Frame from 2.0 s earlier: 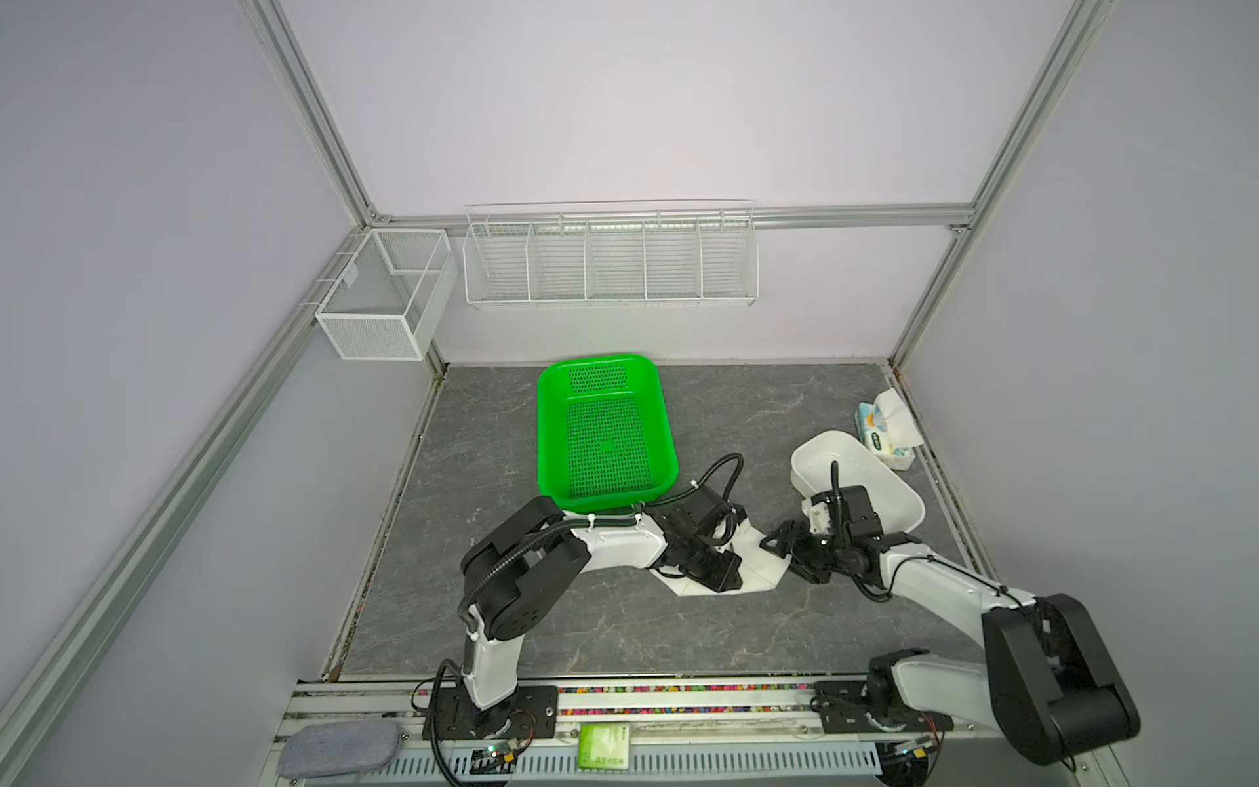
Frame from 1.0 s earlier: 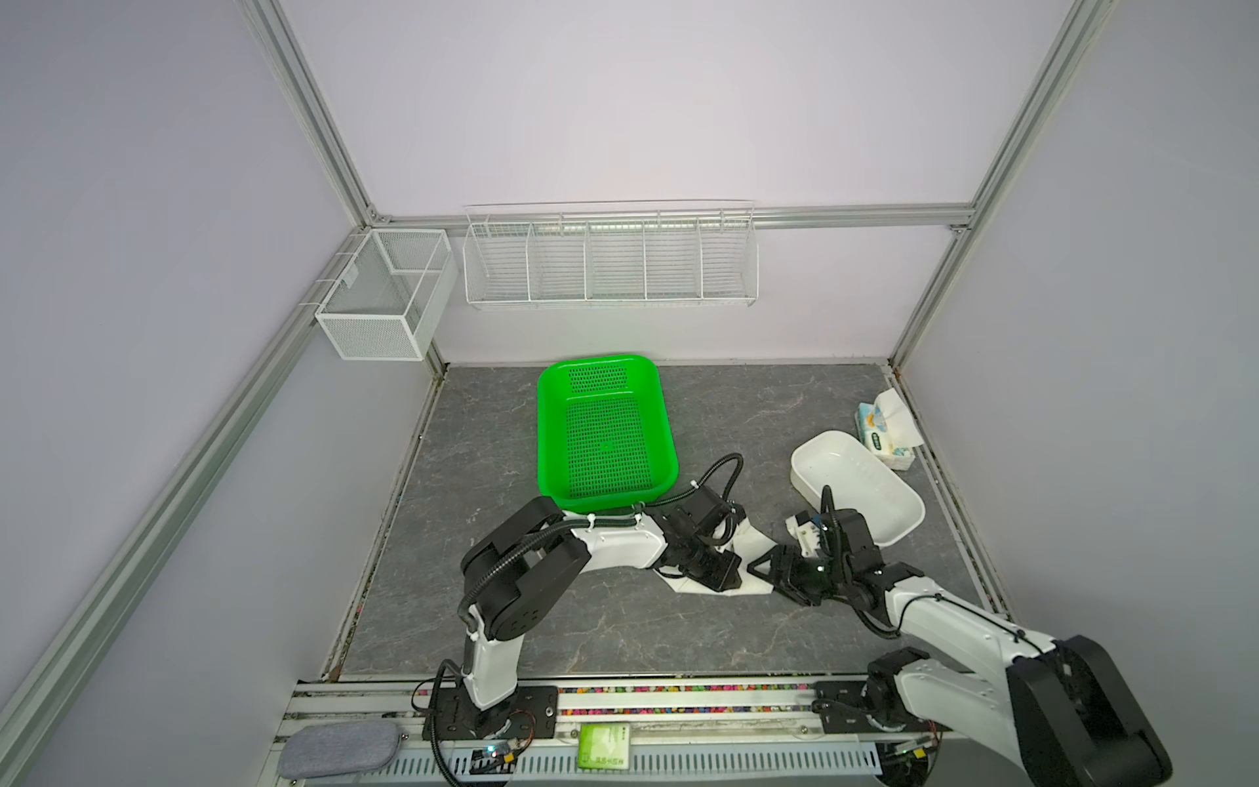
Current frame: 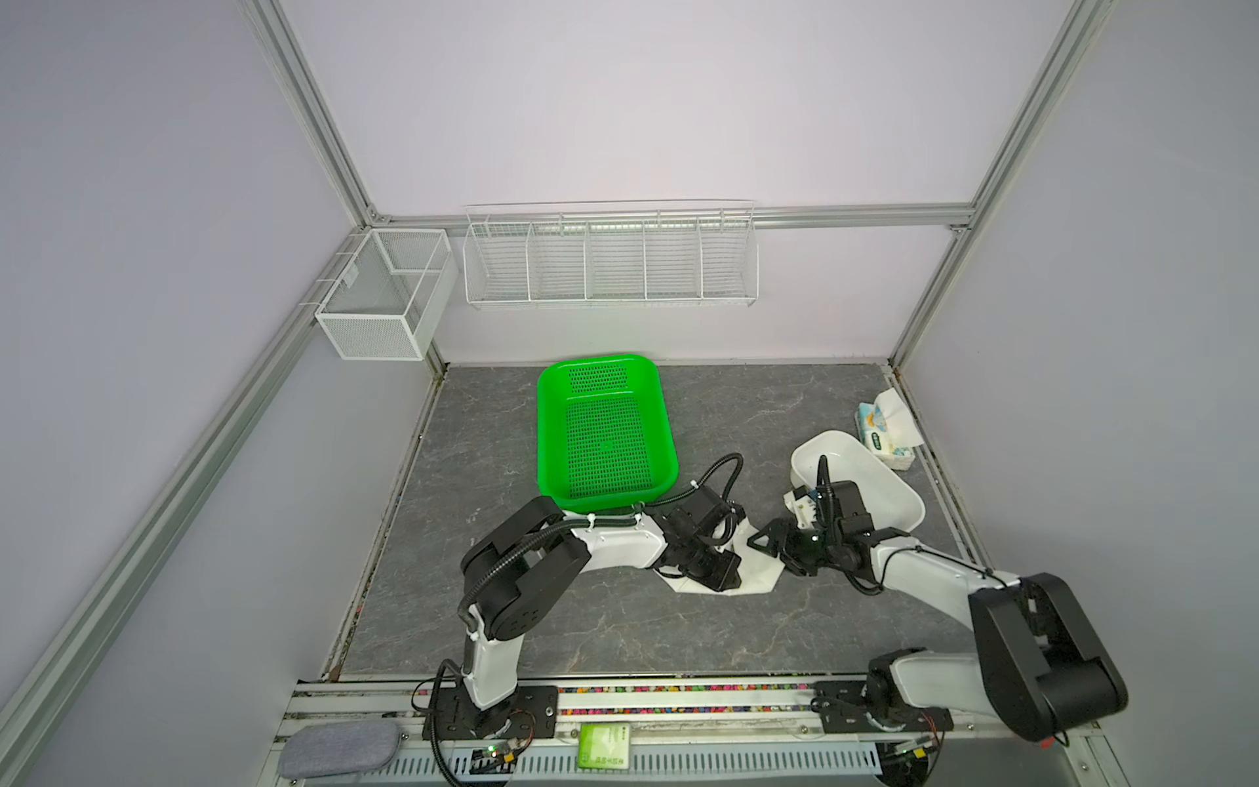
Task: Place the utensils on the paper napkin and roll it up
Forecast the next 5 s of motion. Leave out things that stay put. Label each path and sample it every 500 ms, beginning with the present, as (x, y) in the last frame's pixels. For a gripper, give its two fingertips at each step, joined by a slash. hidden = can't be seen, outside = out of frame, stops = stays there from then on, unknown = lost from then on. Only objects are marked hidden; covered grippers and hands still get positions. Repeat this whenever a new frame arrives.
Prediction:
robot's left gripper: (737, 585)/(739, 586) (737, 585)/(739, 586) (737, 587)/(741, 588) (735, 586)/(737, 587) (731, 582)/(732, 583) (723, 578)/(725, 578) (717, 574)/(718, 575) (716, 576)/(717, 576) (710, 567)/(711, 568) stops
robot's right gripper: (748, 543)/(762, 554) (750, 567)/(762, 575) (752, 572)/(758, 576) (746, 566)/(749, 568) (741, 563)/(742, 564) (741, 562)/(742, 562) (732, 561)/(733, 561) (724, 567)/(725, 567) (722, 570)/(724, 570) stops

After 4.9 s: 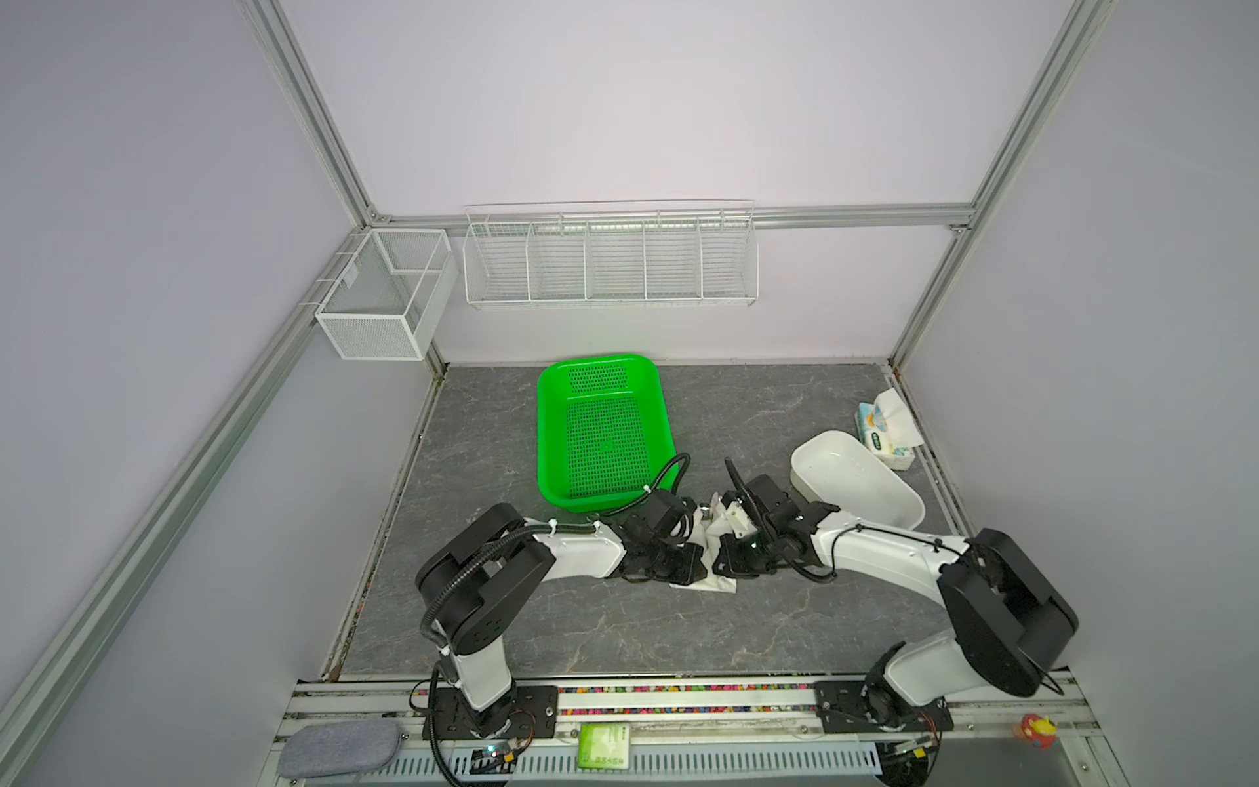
robot's left gripper: (704, 575)/(705, 575) (703, 573)/(704, 573) (686, 561)/(697, 562) (681, 554)/(701, 553) (692, 554)/(699, 554) stops
robot's right gripper: (713, 571)/(716, 571) (705, 572)/(718, 572) (703, 574)/(717, 574) (703, 574)/(717, 574) (703, 574)/(717, 574) (725, 549)/(740, 551) (737, 551)/(743, 552) (717, 582)/(721, 583) (716, 589)/(719, 590) (729, 562)/(734, 563) (724, 573)/(729, 574)

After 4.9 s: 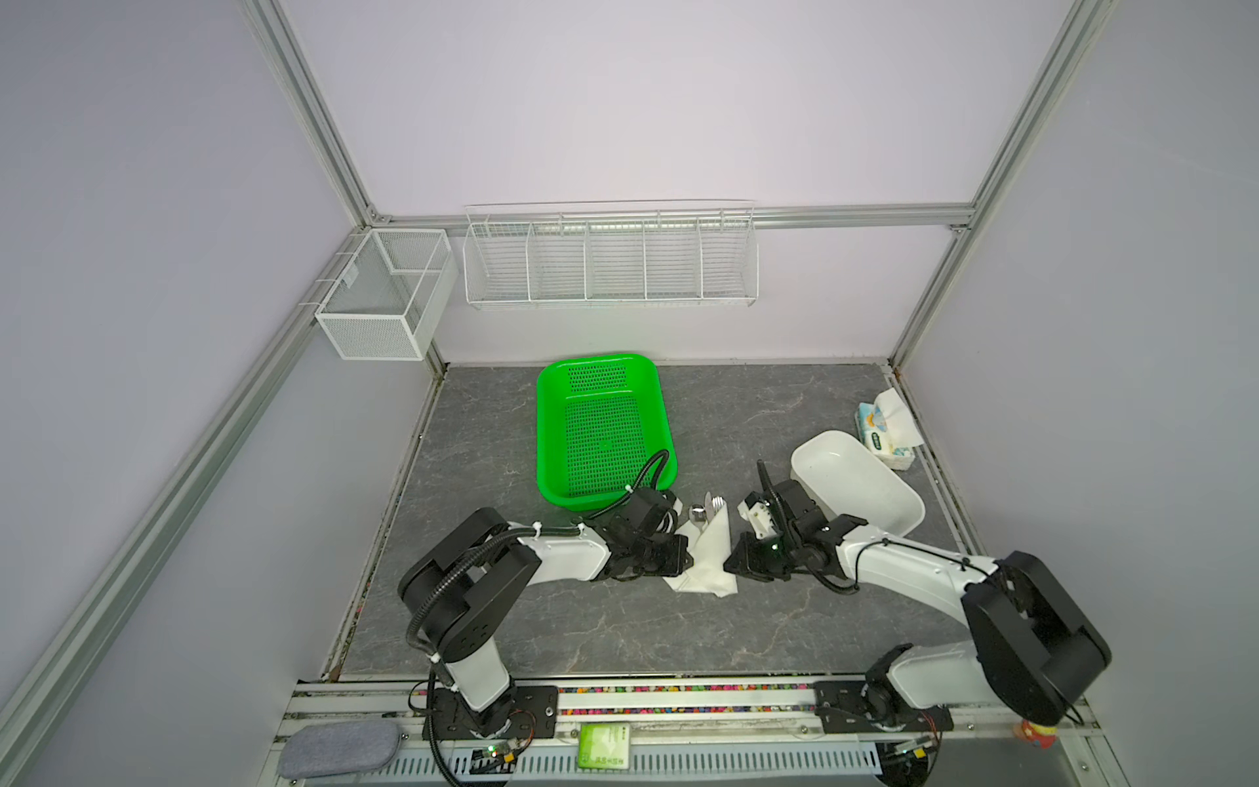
robot's right gripper: (724, 568)/(729, 569) (722, 571)/(726, 572) (716, 592)/(720, 593) (724, 545)/(728, 546) (721, 538)/(725, 540) (722, 528)/(726, 529) (720, 508)/(723, 509) (721, 501)/(725, 503) (717, 573)/(721, 573) (707, 580)/(711, 580) (707, 583)/(710, 584)

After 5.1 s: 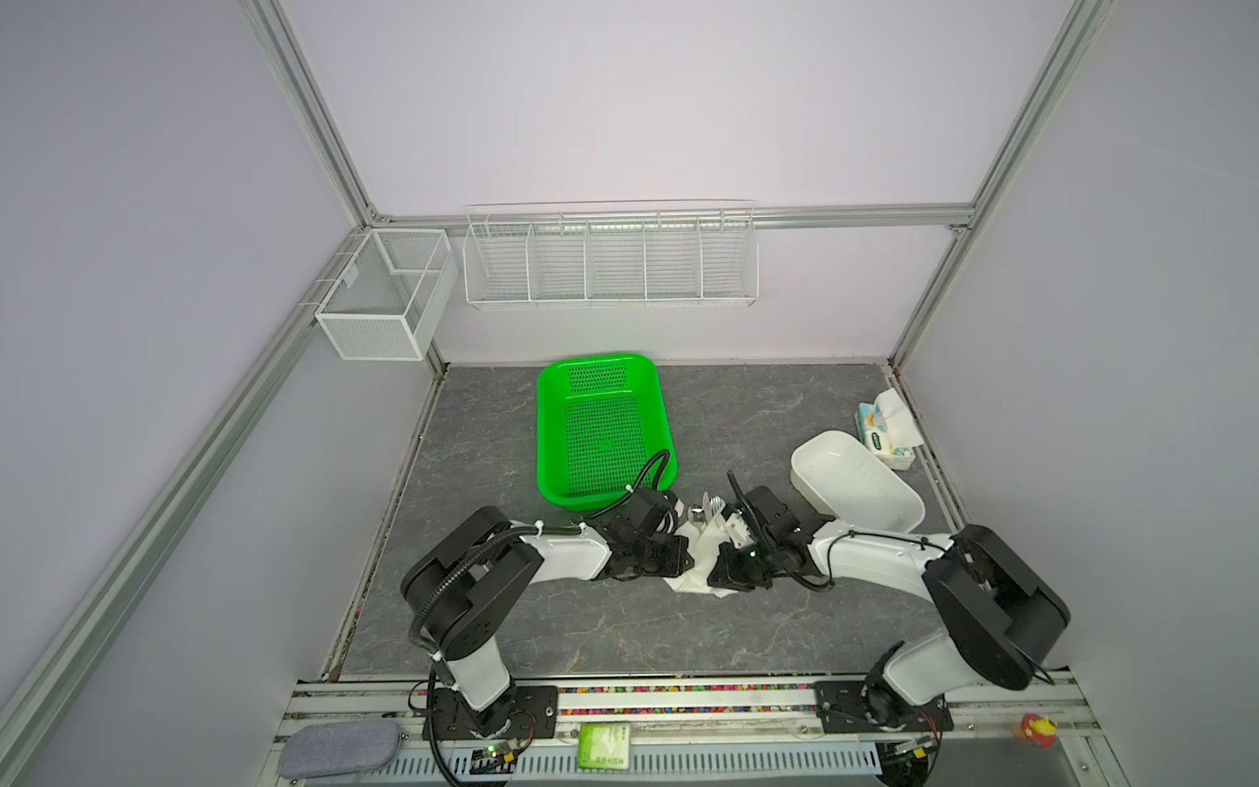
robot's left gripper: (691, 565)/(692, 565) (691, 565)/(692, 565) (682, 561)/(693, 561) (644, 559)/(665, 558) (641, 564)/(662, 562) (666, 559)/(686, 556) (672, 568)/(693, 561) (664, 570)/(679, 561) (677, 564)/(686, 557) (684, 551)/(687, 550) (698, 542)/(701, 542)

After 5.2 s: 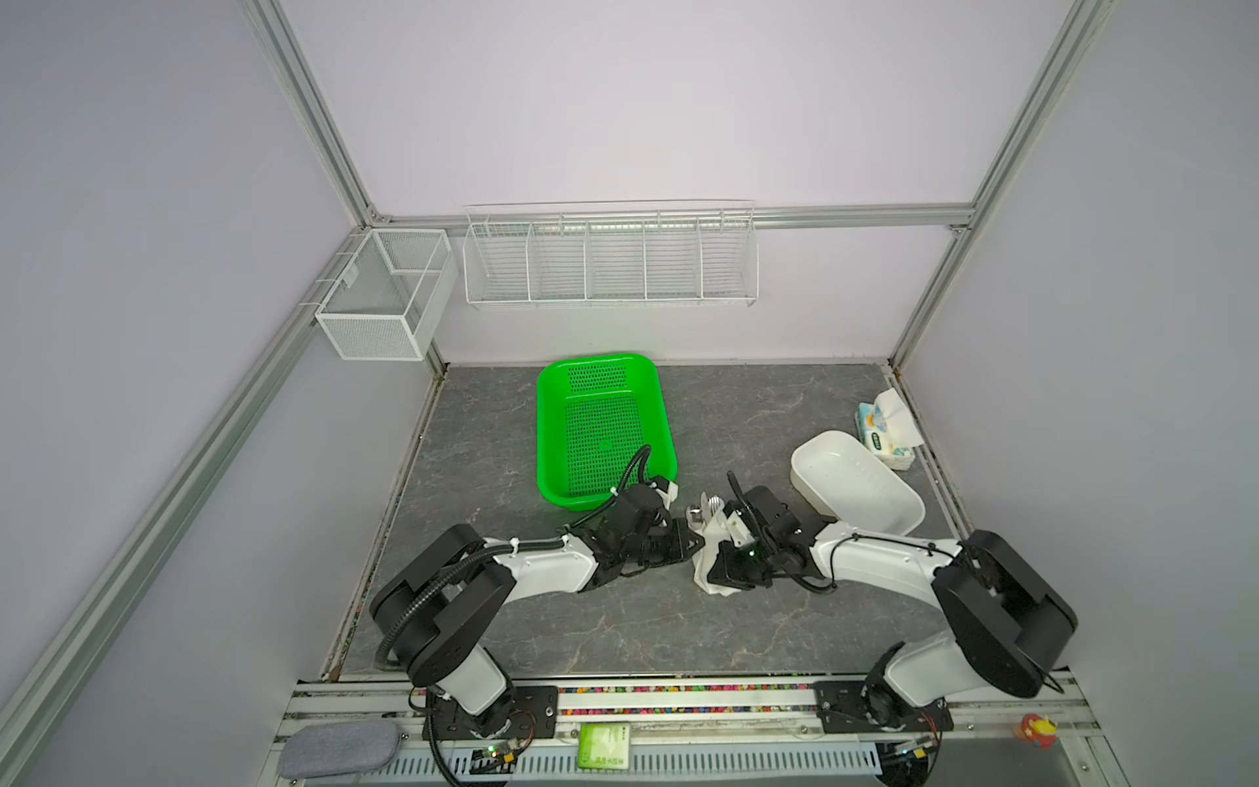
robot's left gripper: (702, 544)/(703, 543) (708, 543)/(709, 543) (723, 538)/(724, 538) (729, 538)/(730, 537) (732, 538)/(733, 537) (738, 539)/(740, 539) (741, 540)/(742, 540) stops
robot's right gripper: (708, 579)/(712, 580) (716, 583)/(720, 584) (714, 584)/(717, 585) (716, 580)/(720, 581) (722, 585)/(725, 586) (722, 585)/(725, 586) (729, 585)/(734, 586) (733, 587)/(737, 588) (731, 586)/(735, 587) (742, 580)/(750, 583) (739, 565)/(752, 571)

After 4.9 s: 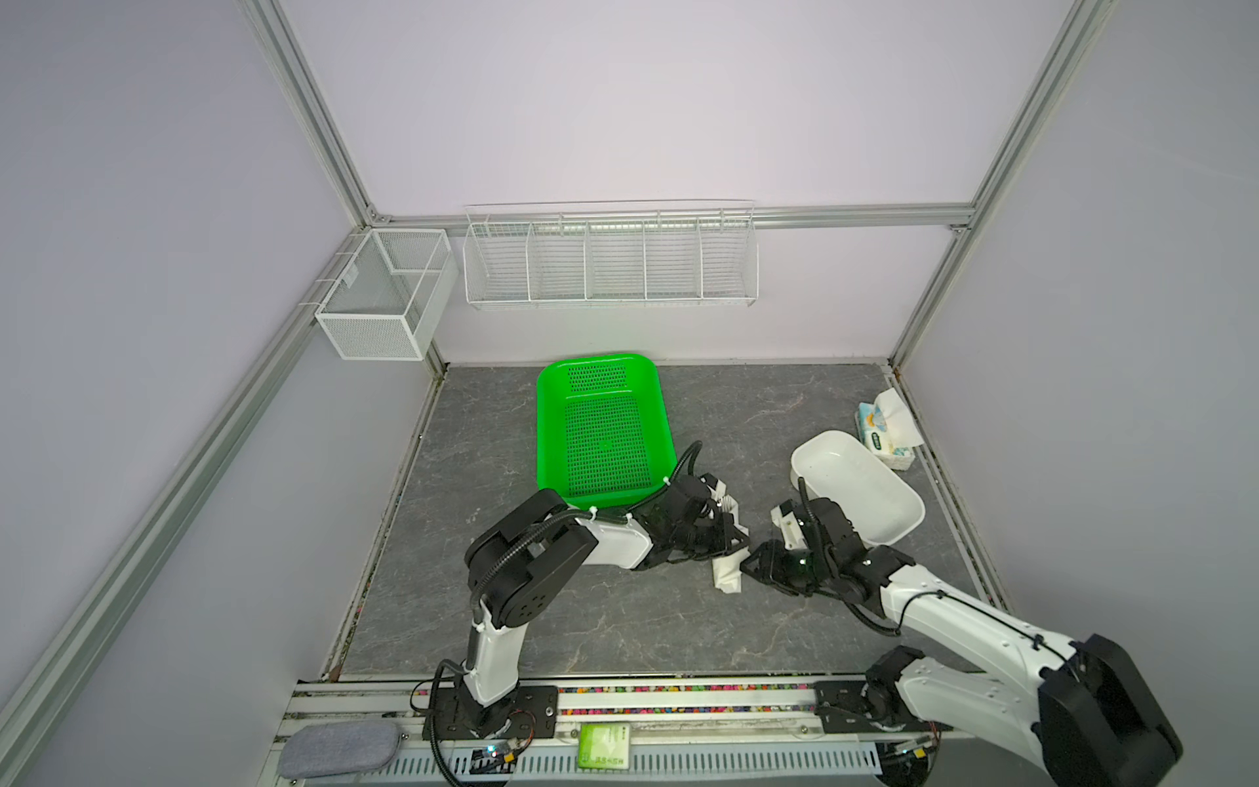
robot's left gripper: (748, 544)/(749, 543) (748, 544)/(749, 543) (748, 544)/(749, 543) (738, 544)/(751, 541) (716, 535)/(736, 534) (710, 554)/(727, 552) stops

